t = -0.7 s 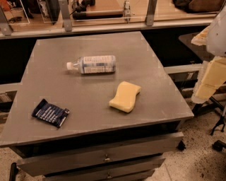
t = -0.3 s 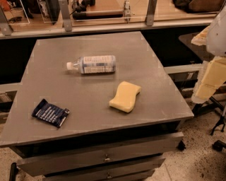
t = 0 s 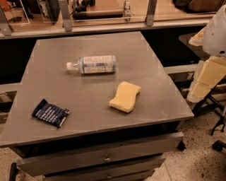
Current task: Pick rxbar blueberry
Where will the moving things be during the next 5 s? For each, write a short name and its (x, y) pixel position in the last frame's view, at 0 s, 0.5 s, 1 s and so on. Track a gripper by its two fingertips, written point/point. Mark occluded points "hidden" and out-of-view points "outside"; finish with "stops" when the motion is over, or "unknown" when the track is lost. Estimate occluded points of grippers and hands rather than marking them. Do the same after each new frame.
robot gripper with yellow fingers: (192, 100)/(190, 42) (158, 93)/(154, 42) (121, 89)/(114, 42) (86, 90)/(79, 44) (60, 97)/(59, 49) (47, 105)/(52, 57) (37, 115)/(46, 65) (29, 127)/(42, 77) (32, 137)/(48, 86) (37, 141)/(50, 90) (39, 144)/(52, 93)

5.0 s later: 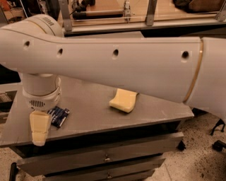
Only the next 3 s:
dark blue RXBAR blueberry bar: (50, 113) (50, 113) (50, 113) (50, 118) (50, 119) (51, 115) (54, 103)
robot gripper with yellow fingers: (39, 144)/(52, 93) (41, 141)/(51, 97) (44, 138)/(51, 101) (46, 129)/(50, 110) (46, 127)/(50, 114) (48, 122)/(51, 110) (52, 110)/(55, 98)

